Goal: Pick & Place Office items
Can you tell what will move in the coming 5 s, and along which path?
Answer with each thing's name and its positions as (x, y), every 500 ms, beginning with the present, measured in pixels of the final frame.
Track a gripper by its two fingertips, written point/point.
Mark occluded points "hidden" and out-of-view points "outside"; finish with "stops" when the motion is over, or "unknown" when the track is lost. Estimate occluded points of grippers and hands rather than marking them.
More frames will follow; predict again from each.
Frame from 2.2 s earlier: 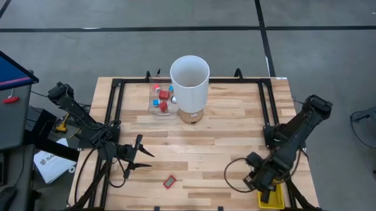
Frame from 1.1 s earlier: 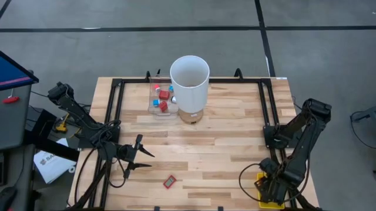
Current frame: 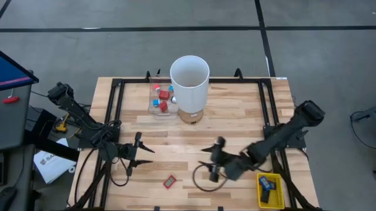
red whiteboard eraser: (170, 182) (170, 182) (170, 182) (170, 182) (170, 182) (169, 182) (170, 180) (172, 175) (183, 171) (182, 177) (182, 179)
robot's left gripper: (155, 153)/(153, 161) (157, 161)/(157, 169) (164, 180)/(164, 190) (168, 177)/(171, 188) (168, 179)/(170, 191) (164, 179)/(166, 190) (165, 175)/(166, 184) (169, 171)/(170, 178) (179, 167)/(179, 174) (181, 174)/(179, 181) (182, 173)/(180, 180)
robot's right gripper: (199, 162)/(202, 151) (199, 162)/(201, 153) (201, 161)/(204, 151) (201, 160)/(203, 150) (201, 160)/(204, 151) (202, 161)/(204, 152) (202, 161)/(204, 152) (200, 163)/(202, 153) (199, 173)/(200, 160) (197, 176)/(196, 165) (191, 179)/(190, 171)

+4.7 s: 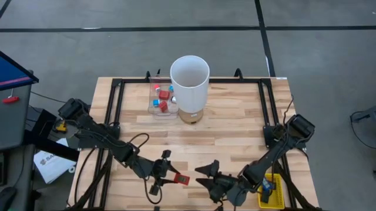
red whiteboard eraser: (182, 179) (182, 179) (183, 179) (183, 179) (183, 179) (184, 179) (193, 177) (212, 170) (234, 168) hidden hidden
robot's left gripper: (180, 174)/(178, 182) (182, 172)/(180, 180) (182, 173)/(180, 180) (182, 175)/(179, 182) (183, 174)/(180, 182) (183, 173)/(180, 181) (182, 167)/(178, 179) (163, 149)/(163, 159) (160, 145)/(160, 155) stops
robot's right gripper: (196, 178)/(195, 169) (190, 179)/(189, 170) (190, 180)/(189, 176) (188, 180)/(188, 177) (188, 182)/(187, 178) (188, 180)/(188, 179) (196, 178)/(196, 177) (217, 170)/(217, 168) (235, 168)/(235, 165) (259, 174)/(259, 171) (273, 194)/(274, 191)

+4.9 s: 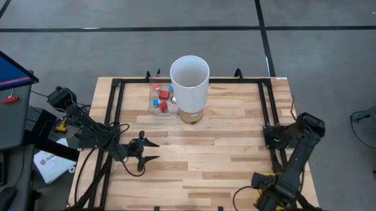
robot's left gripper: (160, 147)/(160, 156) (160, 147)/(160, 156) (160, 146)/(160, 156) (161, 146)/(161, 156) (169, 132)/(167, 142) (154, 123)/(153, 133) (147, 123)/(146, 133) (149, 124)/(149, 133) (151, 123)/(151, 132) stops
robot's right gripper: (272, 189)/(273, 186) (272, 203)/(273, 201) (271, 201)/(273, 197) (252, 184)/(255, 177) (230, 155)/(234, 149) (227, 155)/(231, 147) (229, 158)/(232, 151) (232, 159)/(234, 151) (220, 162)/(222, 155) (203, 152)/(201, 145) (229, 142)/(228, 136)

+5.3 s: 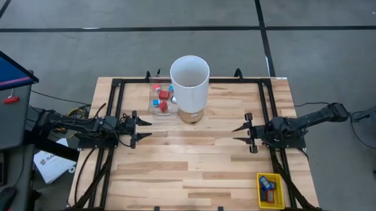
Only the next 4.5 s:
robot's right gripper: (232, 138)/(231, 132) (236, 129)/(235, 124) stops

